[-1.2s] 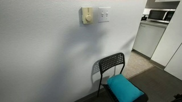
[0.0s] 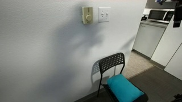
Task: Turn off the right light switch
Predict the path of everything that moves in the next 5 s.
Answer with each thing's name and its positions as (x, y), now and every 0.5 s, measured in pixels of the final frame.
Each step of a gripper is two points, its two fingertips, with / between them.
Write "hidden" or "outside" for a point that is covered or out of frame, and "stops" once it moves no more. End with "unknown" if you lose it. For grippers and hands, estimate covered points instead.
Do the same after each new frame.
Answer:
black robot gripper: (176, 27)/(168, 19) (165, 26)/(160, 18) (150, 25)/(146, 18) (135, 24)/(130, 18) (131, 24)/(127, 17) (121, 22)/(117, 14) (113, 20)/(109, 12) (112, 21)/(109, 13) (111, 21)/(108, 13) (111, 21)/(108, 13) (116, 21)/(112, 14)

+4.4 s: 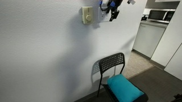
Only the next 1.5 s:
black robot gripper: (110, 21)/(107, 13) (115, 21)/(111, 14) (119, 21)/(115, 14) (124, 21)/(118, 15)

